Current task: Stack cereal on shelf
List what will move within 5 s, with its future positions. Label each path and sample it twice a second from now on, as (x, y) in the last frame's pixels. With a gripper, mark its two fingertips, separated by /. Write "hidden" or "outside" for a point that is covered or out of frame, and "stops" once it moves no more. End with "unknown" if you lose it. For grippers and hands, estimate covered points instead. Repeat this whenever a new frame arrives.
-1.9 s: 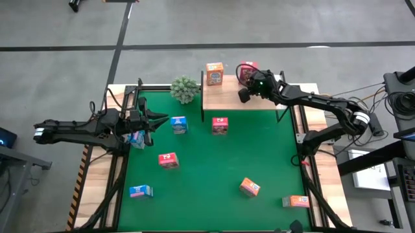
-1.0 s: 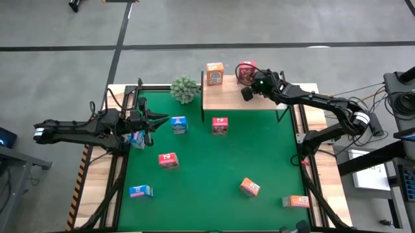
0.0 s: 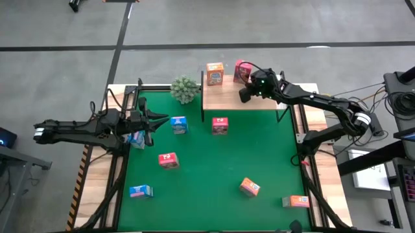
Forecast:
robot's left gripper: (169, 116)/(170, 118) (169, 116)/(170, 118) (169, 116)/(170, 118) (171, 117)/(171, 119) (183, 126)/(183, 127) (196, 121)/(196, 123) (182, 120)/(183, 123) (178, 115)/(180, 125) (179, 116)/(180, 126) stops
robot's right gripper: (245, 84)/(245, 84) (248, 80)/(248, 80) (240, 86)/(240, 86) (229, 124)/(229, 124) (237, 134)/(237, 134) (245, 131)/(245, 131) stops

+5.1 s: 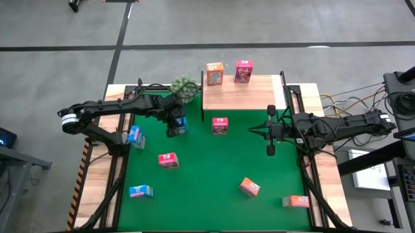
blue cereal box: (180, 125) (188, 122) (222, 92) (235, 90) (241, 89) (238, 92) (236, 93) (237, 91) stops
robot's left gripper: (179, 119)/(180, 125) (186, 115)/(187, 121) (213, 87)/(214, 93) (229, 83)/(230, 90) (235, 83)/(236, 89) (237, 86)/(239, 93) (239, 82)/(242, 89) (239, 79)/(242, 89) (221, 87)/(222, 99) (194, 106)/(195, 119) (178, 102)/(181, 114)
robot's right gripper: (247, 130)/(247, 130) (248, 130)/(248, 130) (248, 130)/(248, 130) (249, 130)/(249, 130) (250, 130)/(250, 130) (250, 130)/(250, 130) (250, 130)/(250, 130) (250, 130)/(250, 130) (250, 129)/(250, 129) (249, 120)/(249, 120) (251, 100)/(251, 100)

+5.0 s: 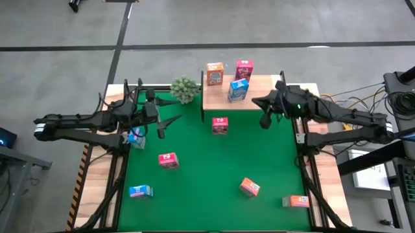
blue cereal box: (238, 91) (238, 91) (238, 91) (238, 91) (238, 91) (242, 90) (250, 87) (262, 78) stops
robot's right gripper: (251, 100)/(251, 100) (247, 80)/(247, 80) (240, 77)/(241, 75) (239, 87)/(240, 77) (239, 91)/(240, 81) (240, 90)/(241, 83) (251, 84)/(253, 77) (263, 75)/(265, 69) stops

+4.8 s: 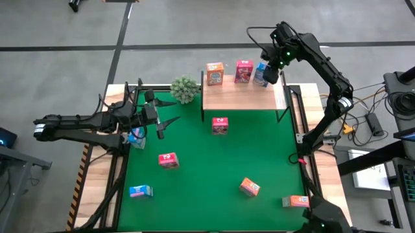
robot's right gripper: (264, 73)/(266, 68) (264, 74)/(267, 66) (263, 65)/(268, 58) (254, 84)/(256, 80) (261, 82)/(261, 82) (266, 77)/(266, 77) (270, 75)/(270, 75) (263, 79)/(263, 79) (255, 84)/(255, 84) (258, 83)/(258, 83) (259, 80)/(259, 80)

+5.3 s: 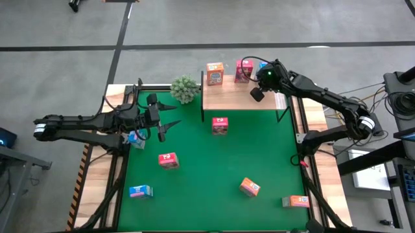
robot's left gripper: (178, 108)/(181, 119) (178, 108)/(181, 119) (178, 108)/(181, 120) (178, 108)/(181, 119) (178, 108)/(181, 119) (180, 111)/(182, 123) (189, 117)/(191, 128) (193, 121)/(195, 132) (177, 142)/(177, 152) (169, 153)/(170, 163) (167, 152)/(168, 165)
robot's right gripper: (259, 80)/(259, 80) (258, 79)/(258, 79) (258, 78)/(258, 78) (262, 83)/(262, 83) (265, 80)/(265, 80) (264, 85)/(264, 85) (246, 95)/(246, 95) (237, 107)/(237, 107) stops

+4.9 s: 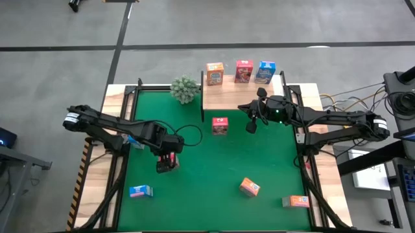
pink cereal box: (169, 161) (169, 161) (169, 161) (170, 161) (197, 140) (217, 107) (226, 91) (233, 86) (230, 90) (226, 93) (225, 95)
robot's left gripper: (167, 151)/(168, 164) (167, 153)/(168, 165) (168, 155)/(169, 163) (169, 155)/(170, 162) (192, 137)/(191, 145) (211, 99)/(212, 107) (222, 87)/(224, 95) (227, 83)/(228, 90) (229, 85)/(230, 93) (229, 83)/(231, 92) (227, 81)/(229, 90)
robot's right gripper: (238, 106)/(238, 106) (238, 107)/(238, 107) (238, 107)/(238, 107) (238, 107)/(238, 107) (241, 111)/(241, 111) (247, 119)/(247, 119) (253, 119)/(253, 119) stops

